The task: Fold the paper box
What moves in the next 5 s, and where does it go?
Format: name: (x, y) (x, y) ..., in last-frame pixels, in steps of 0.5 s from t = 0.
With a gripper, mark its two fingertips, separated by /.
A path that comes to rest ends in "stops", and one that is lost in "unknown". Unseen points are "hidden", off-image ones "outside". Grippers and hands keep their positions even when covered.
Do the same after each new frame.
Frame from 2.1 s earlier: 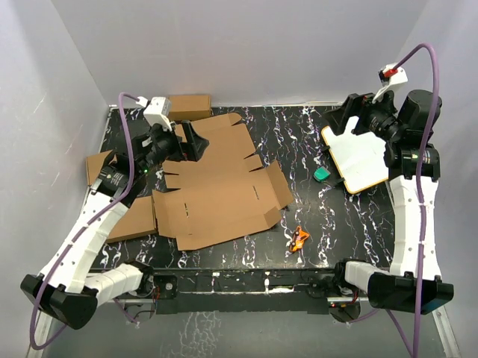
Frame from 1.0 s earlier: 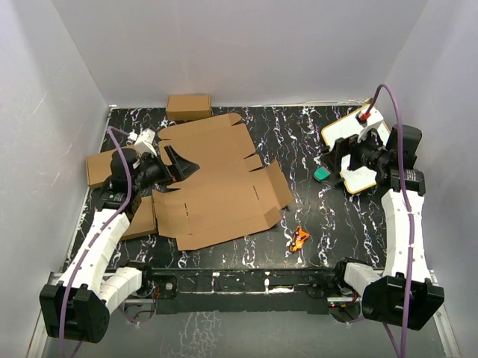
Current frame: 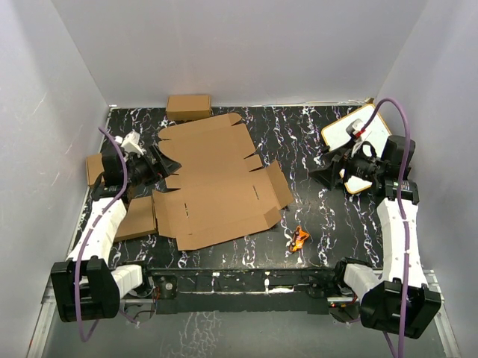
unfolded brown cardboard box: (218, 186) (218, 186) (218, 186) (218, 186) (218, 186) (218, 184) (219, 179) (220, 173) (220, 169) (224, 166) (228, 171)
robot's left gripper: (165, 172)/(180, 164) (171, 175)/(173, 174) (157, 169)/(168, 163) (159, 178)/(169, 170) (169, 167)/(172, 163) (172, 164)/(173, 163) (172, 157)/(173, 156) (172, 154)/(173, 153) (172, 150)/(172, 150) (171, 150)/(173, 149) (172, 139)/(172, 136)
robot's right gripper: (309, 171)/(324, 154) (308, 170)/(323, 156) (306, 175)/(320, 162) (306, 176)/(320, 162) (305, 178)/(318, 164) (302, 185)/(315, 172) (301, 188)/(312, 178) (285, 191)/(297, 183) (286, 181)/(287, 181) (294, 172)/(295, 172) (297, 172)/(297, 171)

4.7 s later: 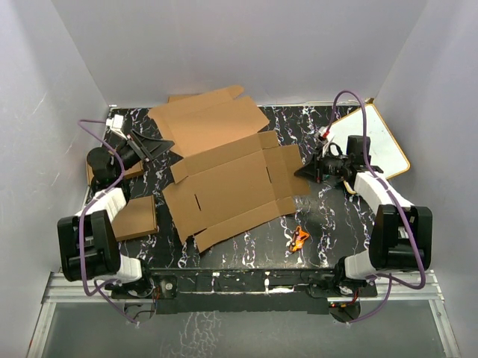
unfolded brown cardboard box: (226, 169) (230, 172) (234, 183) (235, 184) (235, 186) (234, 177) (226, 156) (226, 160) (227, 155) (228, 152) (237, 142)
robot's left gripper: (171, 143)/(173, 142) (171, 138)/(173, 134) (160, 155)/(169, 144) (159, 156)/(168, 139) (184, 165)/(190, 148) (184, 147)/(184, 146) (176, 118)/(177, 118) (180, 120)/(181, 121) (180, 120)/(181, 121) (180, 119)/(181, 120) (171, 109)/(185, 122)
robot's right gripper: (295, 172)/(295, 171) (298, 171)/(299, 170) (299, 172)/(299, 171) (299, 177)/(299, 176) (299, 178)/(299, 177) (299, 178)/(300, 177) (297, 168)/(301, 164) (294, 132)/(304, 122) (277, 131)/(282, 122) (269, 121)/(269, 120) (280, 113)/(280, 112)

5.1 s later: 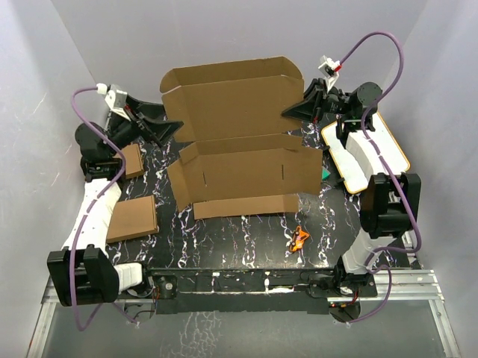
unfolded brown cardboard box: (240, 138) (241, 141) (238, 142) (234, 144) (232, 142) (228, 143) (224, 145) (222, 147) (222, 146) (224, 143) (229, 139)
robot's left gripper: (168, 106)/(182, 121) (168, 95)/(176, 109) (171, 88)/(174, 96) (176, 93)/(178, 97) (180, 98)/(180, 98) (178, 99)/(178, 100) (175, 108)/(175, 108) (173, 114)/(173, 114) (171, 115)/(172, 116) stops
robot's right gripper: (282, 112)/(282, 111) (282, 116)/(282, 115) (280, 119)/(280, 118) (272, 120)/(272, 119) (273, 120)/(273, 119) (271, 124)/(279, 106) (291, 157)/(303, 144) (291, 185)/(301, 172) (281, 188)/(292, 181) (284, 179)/(285, 178) (295, 165)/(296, 165)

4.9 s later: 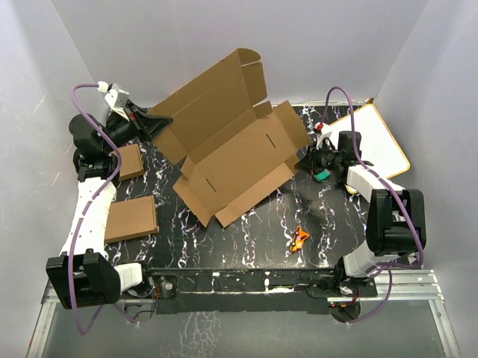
unfolded brown cardboard box: (229, 138) (229, 144) (232, 148) (238, 149) (239, 149) (239, 149) (239, 150) (240, 150) (239, 151) (238, 155) (237, 157)
robot's right gripper: (295, 165)/(296, 165) (295, 171)/(299, 168) (313, 138)/(317, 135) (295, 119)/(296, 118) (283, 129)/(284, 126) (278, 134)/(280, 127) (284, 138)/(285, 130) (284, 145)/(285, 133) (274, 149)/(274, 139) (273, 152)/(273, 146) (273, 152)/(273, 151)

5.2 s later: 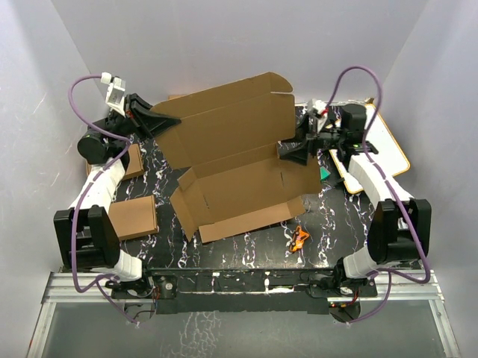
unfolded brown cardboard box: (236, 156) (233, 156) (230, 156) (228, 155) (228, 157) (228, 159) (228, 160) (231, 159) (235, 159) (235, 156) (231, 145)
robot's left gripper: (181, 118)/(181, 119) (177, 123)/(178, 125) (176, 125)/(177, 126) (176, 126)/(177, 127) (179, 126)/(179, 127) (183, 128)/(184, 129) (185, 129)/(186, 130) (185, 126)/(185, 127) (187, 127)/(187, 129) (186, 126)/(186, 127) (185, 109)/(186, 110)
robot's right gripper: (280, 154)/(282, 139) (309, 164)/(317, 153) (307, 185)/(308, 184) (296, 185)/(298, 185) (286, 190)/(287, 189) (281, 200)/(281, 199) (279, 201)/(280, 200) (292, 187)/(297, 180) (310, 157)/(323, 143) (307, 159)/(311, 154) (296, 137)/(297, 136)

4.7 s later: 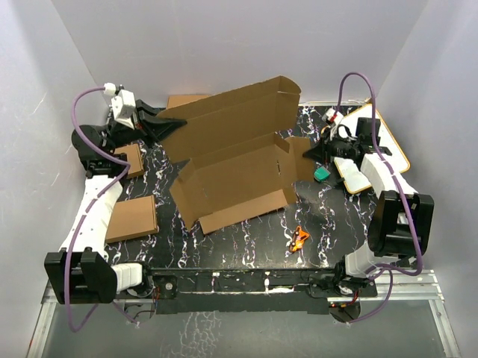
unfolded brown cardboard box: (234, 152) (229, 139) (229, 148) (225, 140) (223, 116) (231, 117) (239, 117) (242, 115) (242, 121) (244, 125) (245, 127)
robot's left gripper: (186, 119)/(186, 120) (186, 115)/(186, 116) (183, 116)/(183, 116) (176, 107)/(176, 106) (163, 100)/(164, 100) (170, 111)/(170, 110) (201, 115)/(202, 115) (210, 122)/(210, 122) (207, 128)/(208, 128) (213, 129)/(213, 128) (215, 134)/(215, 134)
robot's right gripper: (303, 153)/(304, 152) (291, 141)/(292, 140) (289, 147)/(295, 142) (291, 152)/(302, 129) (268, 150)/(275, 140) (263, 140)/(267, 148) (251, 137)/(255, 147) (254, 141)/(255, 145) (260, 142)/(260, 143) (272, 135)/(272, 142) (276, 123)/(277, 132)

